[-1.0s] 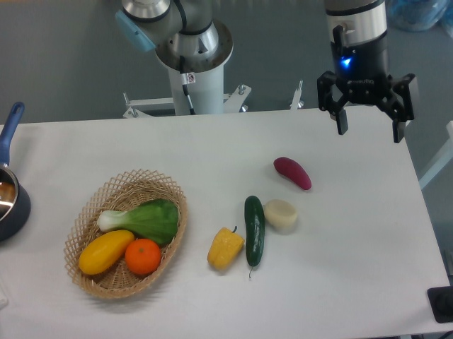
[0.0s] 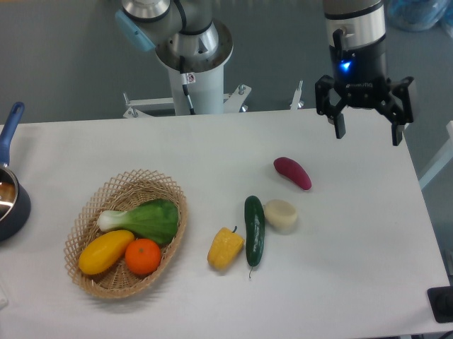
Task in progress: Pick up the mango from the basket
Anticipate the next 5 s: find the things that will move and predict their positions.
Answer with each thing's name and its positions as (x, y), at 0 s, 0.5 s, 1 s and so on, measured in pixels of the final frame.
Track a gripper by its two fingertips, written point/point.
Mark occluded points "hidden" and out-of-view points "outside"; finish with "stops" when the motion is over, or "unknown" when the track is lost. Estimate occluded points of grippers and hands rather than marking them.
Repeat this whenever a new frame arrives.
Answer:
yellow mango: (106, 252) (106, 252) (106, 252) (106, 252) (106, 252) (106, 252) (106, 252) (106, 252) (105, 252) (109, 250) (138, 246)
gripper: (407, 131)/(353, 128) (369, 152)/(317, 147) (278, 180)/(230, 174) (197, 211)/(156, 196) (152, 245)/(118, 224) (136, 259)/(107, 234) (128, 262)/(100, 237) (125, 270)/(96, 247) (121, 268)/(104, 255) (112, 263)/(105, 258) (150, 250)/(140, 246)

